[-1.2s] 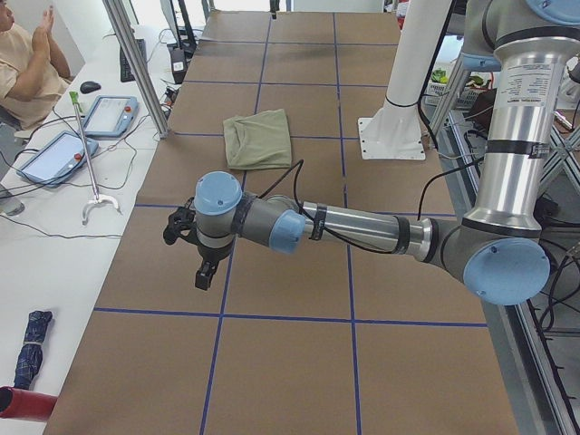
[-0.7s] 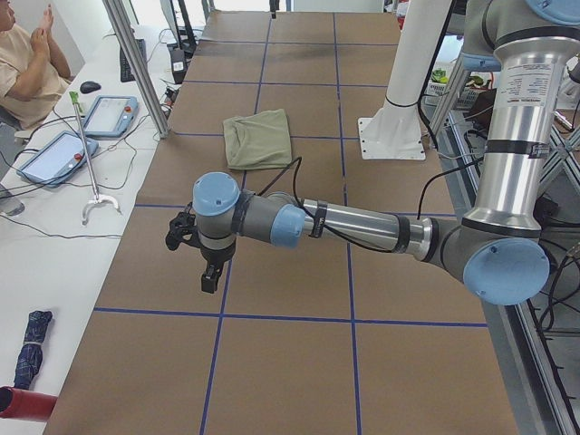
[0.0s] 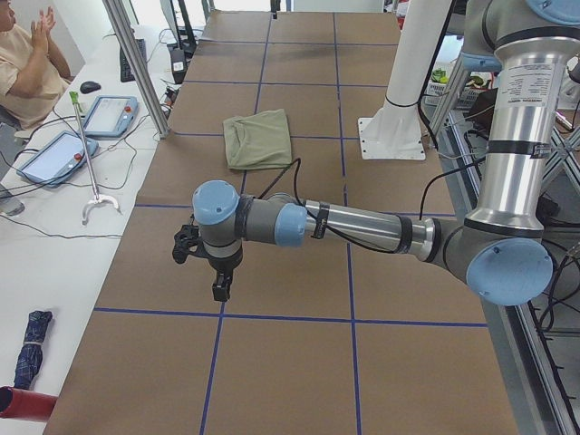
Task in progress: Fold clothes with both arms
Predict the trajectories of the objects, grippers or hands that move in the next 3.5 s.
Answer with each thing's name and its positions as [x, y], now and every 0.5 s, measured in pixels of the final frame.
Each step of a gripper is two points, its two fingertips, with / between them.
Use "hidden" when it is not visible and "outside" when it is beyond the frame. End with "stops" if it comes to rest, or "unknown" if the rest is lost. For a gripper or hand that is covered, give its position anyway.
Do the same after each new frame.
robot's left gripper: [225, 296]/[234, 265] [224, 293]/[233, 262] [226, 301]/[234, 269] [228, 310]/[235, 278] [228, 309]/[235, 277] [227, 307]/[234, 275] [225, 304]/[233, 272] [216, 287]/[225, 256]

